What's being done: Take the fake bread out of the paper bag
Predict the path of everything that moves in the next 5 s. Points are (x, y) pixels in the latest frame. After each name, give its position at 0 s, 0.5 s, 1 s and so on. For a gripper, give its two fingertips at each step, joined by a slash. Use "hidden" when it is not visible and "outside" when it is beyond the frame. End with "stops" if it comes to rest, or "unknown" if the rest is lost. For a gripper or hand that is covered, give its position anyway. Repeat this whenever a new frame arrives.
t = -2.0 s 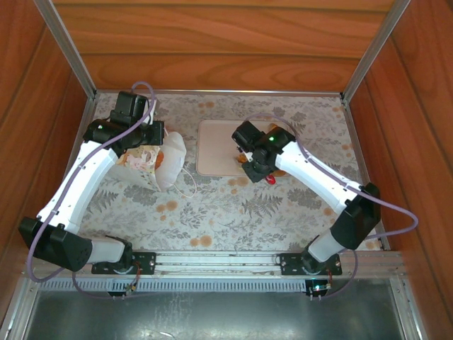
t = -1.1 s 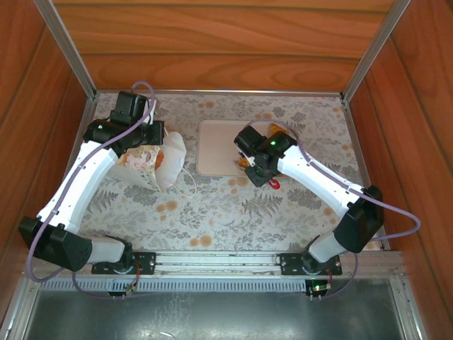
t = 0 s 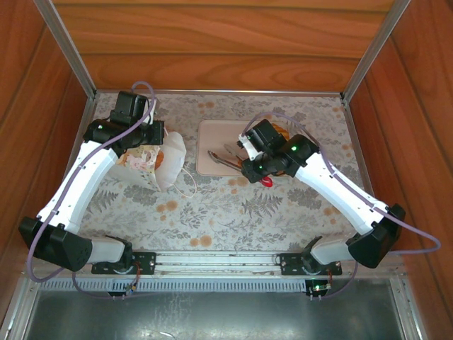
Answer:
red-handled metal tongs: (241, 165) (231, 173) (220, 188) (220, 189) (221, 190) (222, 190) (222, 188) (221, 172) (220, 161) (217, 155) (216, 155)
robot's right gripper: (243, 173)/(253, 168) (233, 177)/(242, 174) (221, 196)/(230, 195) (223, 203)/(233, 201) (219, 203)/(233, 199) (217, 195)/(234, 190) (215, 193)/(230, 189) (216, 177)/(230, 174) (215, 190)/(227, 186) (214, 183)/(228, 179) (209, 175)/(219, 173)

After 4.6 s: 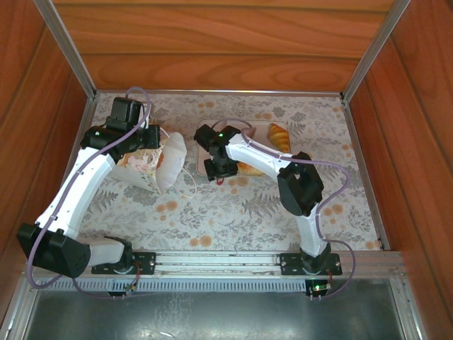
red-handled metal tongs: (217, 154) (216, 155) (215, 156) (214, 164) (212, 173) (210, 182) (212, 183) (215, 183) (218, 182) (219, 187) (221, 192)
robot's right gripper: (213, 179)/(226, 176) (209, 177)/(220, 175) (209, 183)/(219, 181) (210, 197)/(219, 193) (216, 211)/(227, 205) (203, 197)/(226, 186) (208, 193)/(227, 186) (213, 191)/(225, 187) (218, 191)/(228, 189) (221, 200)/(231, 199) (216, 200)/(231, 197)

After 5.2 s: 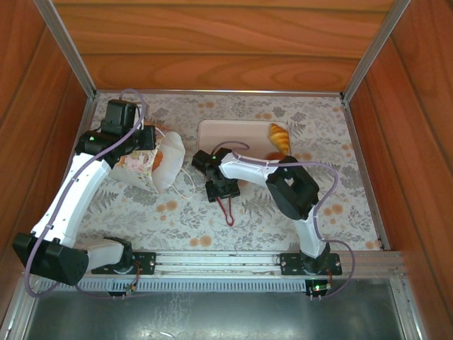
red-handled metal tongs: (221, 192) (220, 192) (219, 191) (220, 189) (217, 166) (212, 168) (196, 175) (180, 172) (177, 169) (177, 172) (178, 175)
robot's right gripper: (216, 200)/(232, 196) (214, 200)/(231, 196) (214, 199)/(230, 196) (217, 197)/(229, 194) (215, 181)/(227, 178) (212, 174)/(223, 172) (197, 186)/(207, 183) (185, 182)/(193, 173) (184, 181)/(192, 170) (181, 184)/(187, 175) (187, 184)/(192, 177)

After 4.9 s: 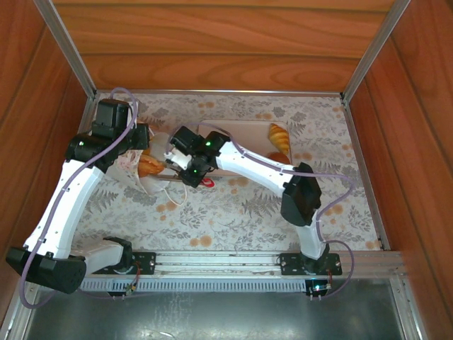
red-handled metal tongs: (176, 174) (185, 180) (200, 182) (219, 183) (238, 184) (244, 182) (246, 177) (248, 168) (242, 160) (238, 161) (238, 163)
orange triangular bread: (149, 165) (150, 166) (163, 165) (184, 163) (205, 162) (211, 161) (214, 160) (216, 160) stops
robot's right gripper: (186, 183)/(190, 176) (191, 190)/(196, 186) (203, 190)/(207, 188) (231, 194)/(235, 192) (243, 191)/(247, 191) (246, 186)/(250, 186) (249, 183)/(255, 183) (250, 173)/(259, 173) (244, 163)/(252, 163) (235, 168)/(242, 168) (240, 167)/(246, 166)

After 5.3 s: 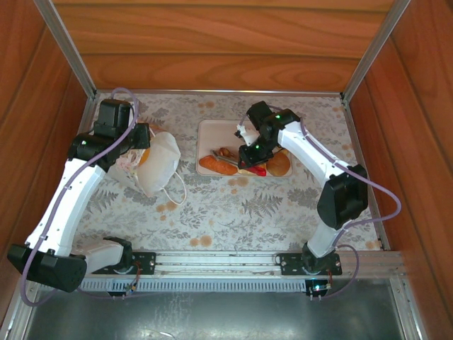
red-handled metal tongs: (239, 163) (236, 164) (233, 166) (217, 176) (192, 168) (172, 158) (166, 155) (179, 165) (193, 179) (200, 186) (202, 183)
striped croissant: (142, 151) (142, 151) (142, 151) (142, 151) (142, 151) (143, 151) (144, 153) (149, 160) (159, 168) (162, 174) (160, 179)
robot's right gripper: (239, 168)/(246, 166) (240, 163)/(247, 160) (236, 173)/(242, 172) (225, 184)/(232, 182) (196, 181)/(202, 180) (170, 165)/(178, 164) (167, 163)/(172, 163) (181, 169)/(185, 169) (196, 189)/(201, 187) (203, 194)/(209, 191) (206, 191)/(213, 187)

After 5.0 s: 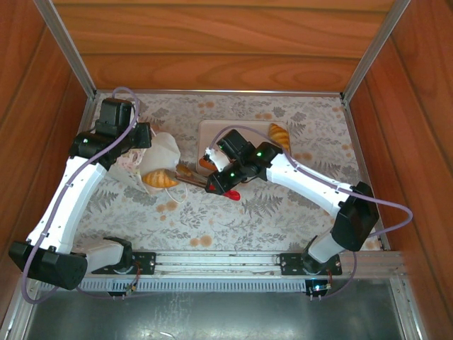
red-handled metal tongs: (202, 183) (197, 180) (193, 179) (201, 179) (227, 175) (253, 172) (270, 160) (267, 154) (267, 152) (261, 151) (251, 150)
striped croissant: (160, 179) (161, 179) (162, 178) (173, 173) (200, 160) (226, 148) (259, 144) (259, 140) stops
robot's right gripper: (206, 191)/(213, 187) (199, 185)/(206, 177) (199, 186)/(205, 176) (197, 185)/(202, 178) (209, 187)/(213, 181) (255, 179)/(262, 175) (270, 164)/(277, 164) (267, 158)/(276, 158) (268, 158)/(279, 156) (269, 154)/(280, 153) (251, 156)/(260, 155)

